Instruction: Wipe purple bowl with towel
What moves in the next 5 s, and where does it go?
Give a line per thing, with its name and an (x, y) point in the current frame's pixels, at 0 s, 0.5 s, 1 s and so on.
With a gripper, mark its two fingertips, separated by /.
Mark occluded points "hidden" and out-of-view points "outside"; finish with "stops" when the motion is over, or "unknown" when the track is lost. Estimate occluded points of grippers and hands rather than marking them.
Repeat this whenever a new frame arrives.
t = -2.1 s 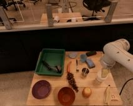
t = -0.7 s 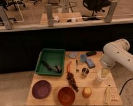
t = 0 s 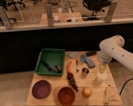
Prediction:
orange carrot: (69, 67) (69, 67) (69, 67) (69, 67) (69, 67) (69, 67) (69, 67) (69, 67) (69, 67) (69, 67) (62, 66)
robot's right gripper: (101, 73)/(96, 58) (93, 64)/(90, 51) (82, 61)/(79, 49) (81, 61)/(78, 49) (78, 61)/(76, 49) (77, 62)/(75, 51) (75, 62)/(73, 51) (73, 61)/(71, 51) (72, 61)/(71, 51) (72, 61)/(71, 51) (71, 59)/(70, 55)

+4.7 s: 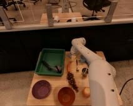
small gray towel: (73, 55) (73, 55) (74, 56) (74, 56) (74, 54) (75, 51) (75, 51) (73, 53) (70, 58) (66, 65) (55, 77)
orange carrot: (69, 67) (57, 65) (50, 64) stops
robot's right gripper: (72, 60)/(71, 52) (71, 58)/(71, 56) (71, 57)/(71, 56) (71, 57)/(71, 56) (73, 54)/(73, 54) (76, 49)/(76, 48) (75, 51)/(75, 50) (74, 52)/(73, 52) (71, 58)/(71, 57) (69, 65)/(69, 64) (56, 77)/(55, 76)

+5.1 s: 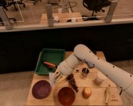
small gray towel: (52, 79) (49, 82) (43, 86) (40, 90) (41, 93) (39, 96) (38, 98) (41, 94) (44, 92) (41, 92) (41, 93)
robot's right gripper: (54, 80)/(54, 79) (54, 82)/(53, 81) (44, 87)/(43, 87) (40, 91)/(39, 91) (42, 94)/(41, 94) (40, 97)/(39, 97) (38, 100)/(37, 99) (41, 97)/(40, 97) (45, 93)/(44, 92) (41, 92)/(40, 92) (40, 95)/(39, 95)

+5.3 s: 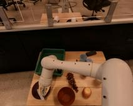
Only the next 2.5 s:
small gray towel: (41, 94) (43, 92) (45, 89) (40, 90) (40, 93) (42, 96)
robot's right gripper: (42, 95)/(41, 95) (45, 94)/(44, 94) (46, 90)/(45, 89) (40, 90)/(39, 90) (39, 93)/(38, 93) (42, 98)/(41, 98)

